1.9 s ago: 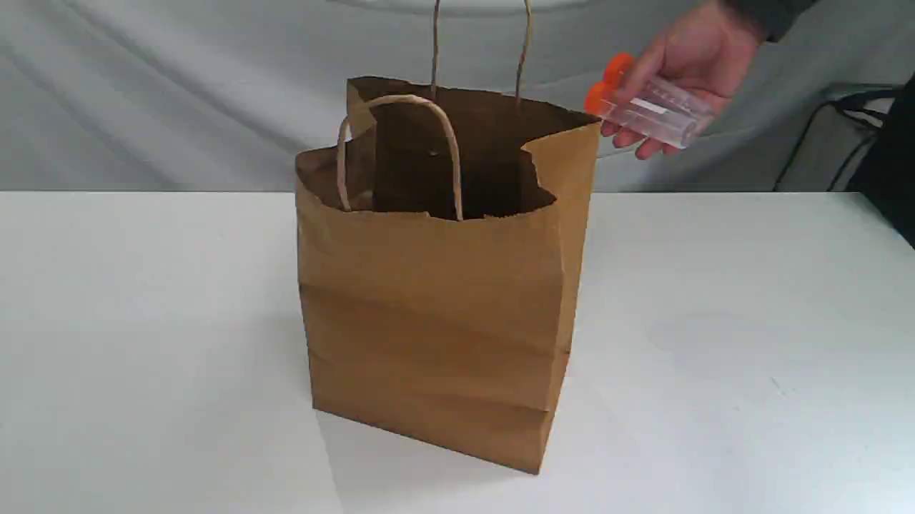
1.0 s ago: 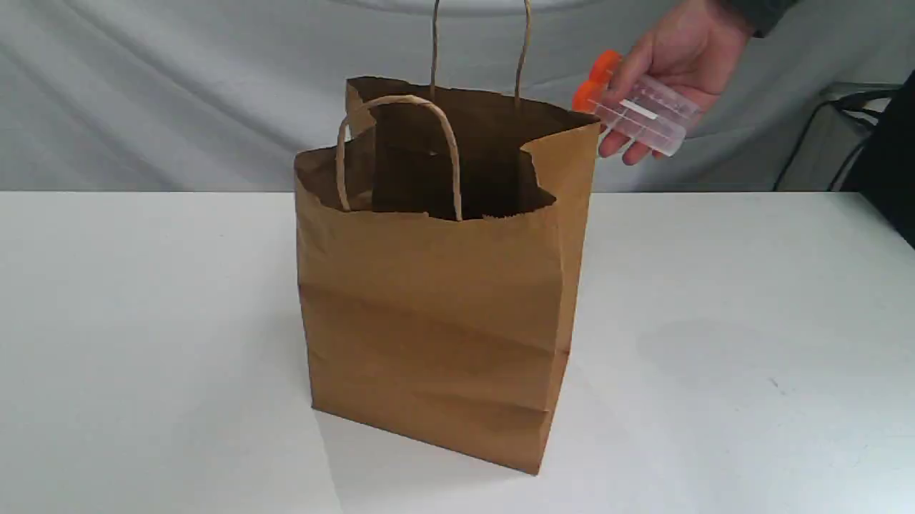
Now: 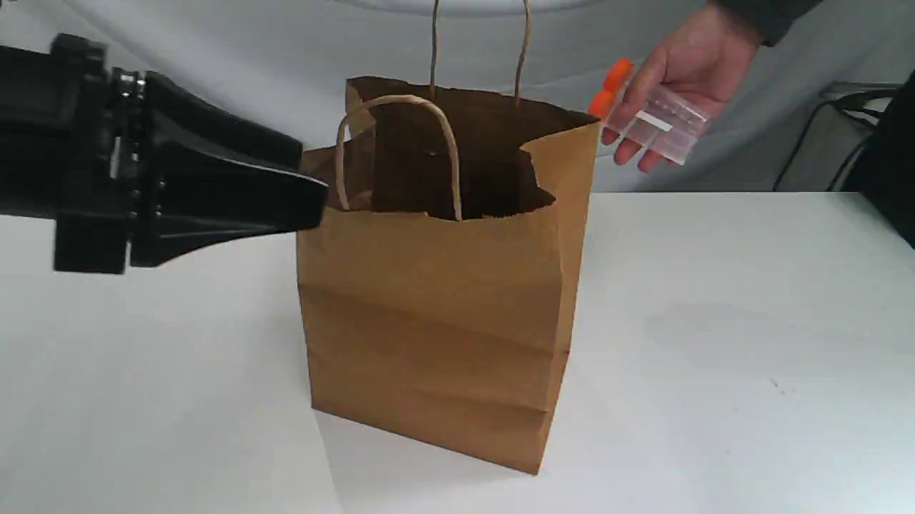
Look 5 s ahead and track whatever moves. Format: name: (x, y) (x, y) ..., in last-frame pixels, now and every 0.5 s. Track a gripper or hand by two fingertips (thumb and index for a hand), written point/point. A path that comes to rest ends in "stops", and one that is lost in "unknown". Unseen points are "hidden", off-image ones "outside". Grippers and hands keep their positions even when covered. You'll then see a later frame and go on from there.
brown paper bag: (443, 276) (443, 276) (443, 274) (443, 275) (443, 276) (443, 277) (442, 280) (442, 280) (433, 286) (414, 287) (387, 278)
clear tube with orange cap: (659, 100) (663, 99) (661, 93) (658, 85) (661, 82) (662, 83) (661, 86) (659, 86) (649, 73) (639, 60) hidden
left gripper: (326, 203)/(300, 158) (362, 162)/(323, 112) (387, 152)/(370, 136) (394, 154)/(384, 145) (396, 154)/(386, 146) (399, 157)/(389, 148) (403, 160)/(393, 151) (403, 160)/(393, 151) (414, 159)/(404, 150) (417, 137)/(407, 129) (399, 85)/(389, 79)
right gripper: outside outside outside outside outside (539, 81)/(585, 93) (520, 70)/(570, 71) (522, 113)/(554, 117) (519, 134)/(537, 139) (518, 137)/(529, 143) (527, 136)/(537, 142)
human hand: (618, 121)/(603, 140) (621, 119)/(606, 140) (620, 114)/(604, 135) (618, 106)/(603, 127) (620, 104)/(603, 127) (620, 105)/(603, 128) (619, 107)/(603, 130) (618, 108)/(602, 131) (613, 97)/(600, 126) (604, 76)/(600, 110) (596, 52)/(608, 82)

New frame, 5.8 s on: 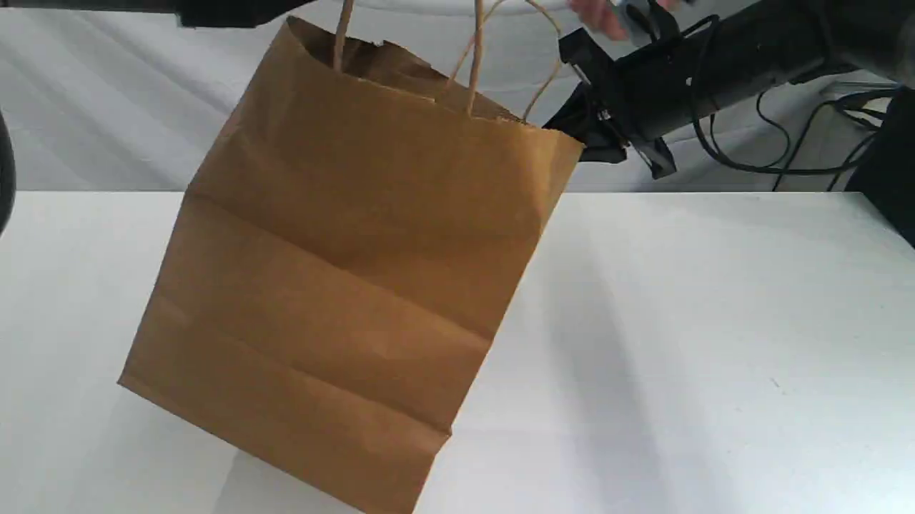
brown paper bag: (345, 263) (376, 260) (415, 246) (453, 235) (479, 250) (472, 270) (475, 269) (479, 267) (475, 269) stops
clear tube with orange cap: hidden hidden hidden (540, 201) (558, 218) hidden hidden hidden hidden hidden hidden
left gripper: (369, 0)/(360, 0) (407, 12)/(398, 7) (412, 54)/(403, 44) (417, 96)/(409, 87) (423, 141)/(414, 133) (427, 154)/(419, 145) (429, 160)/(417, 150) (403, 125)/(369, 106) (342, 81)/(282, 49) (310, 83)/(248, 47) (246, 32)/(192, 17)
right gripper: (540, 134)/(549, 141) (526, 124)/(536, 128) (542, 98)/(553, 103) (562, 83)/(572, 88) (574, 100)/(584, 105) (560, 124)/(570, 128) (560, 124)/(570, 128) (561, 124)/(571, 128) (555, 122)/(579, 132) (588, 81)/(632, 93) outside
human hand: (583, 14)/(619, 37) (848, 135)/(856, 160) (829, 155)/(843, 179) (837, 160)/(851, 180) (836, 162)/(851, 180) (837, 167)/(851, 184) (839, 157)/(854, 174) outside outside (898, 89)/(912, 111) outside

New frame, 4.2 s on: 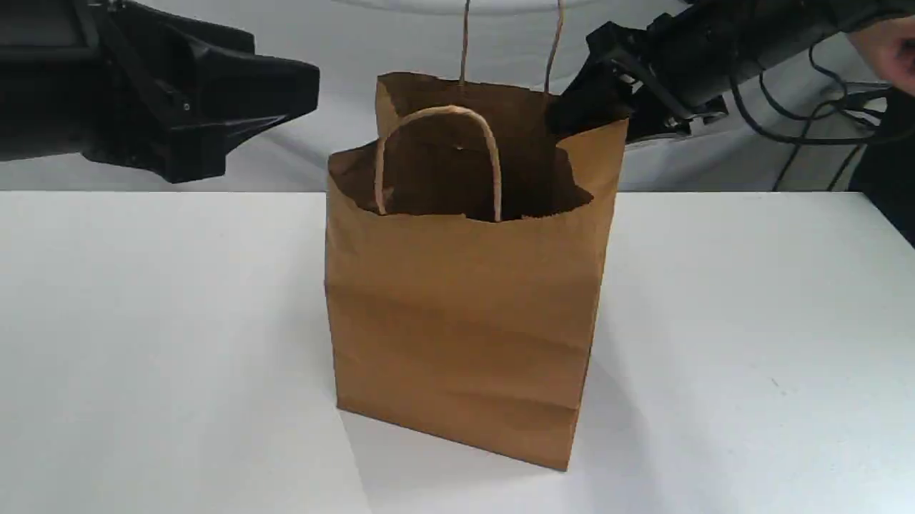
left gripper: (317, 89)/(254, 53) (305, 80)/(244, 43) (207, 0)/(157, 0) (215, 53)/(187, 44) (215, 81)/(200, 67) (202, 73)/(189, 60) stops
right gripper: (549, 120)/(586, 136) (613, 56)/(662, 64) outside outside outside outside outside outside outside outside outside
human hand: (889, 71)/(911, 90) (904, 100)/(912, 124) outside outside outside outside outside (896, 157)/(909, 186) outside outside outside

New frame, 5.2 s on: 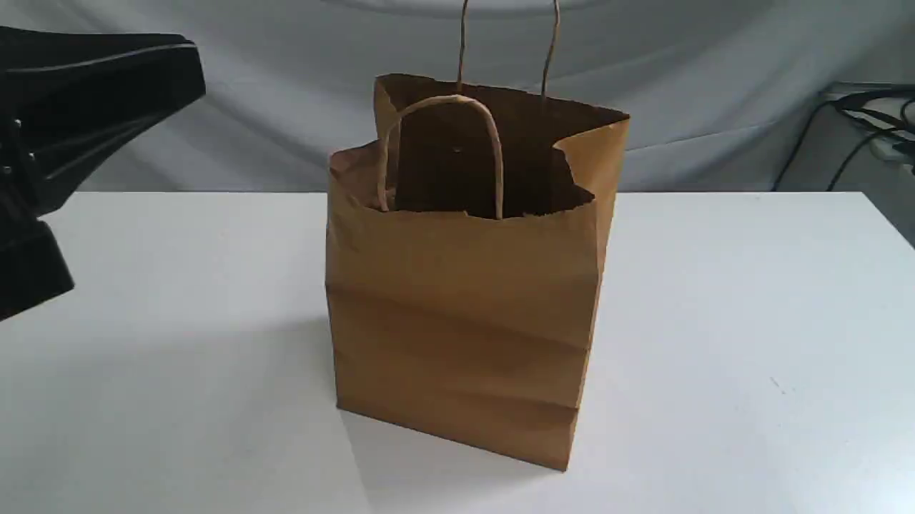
left gripper: (202, 70)/(189, 57) (202, 70)/(189, 57) (202, 70)/(189, 57) (151, 49)/(138, 35) (83, 20)/(71, 6) outside outside outside outside outside outside

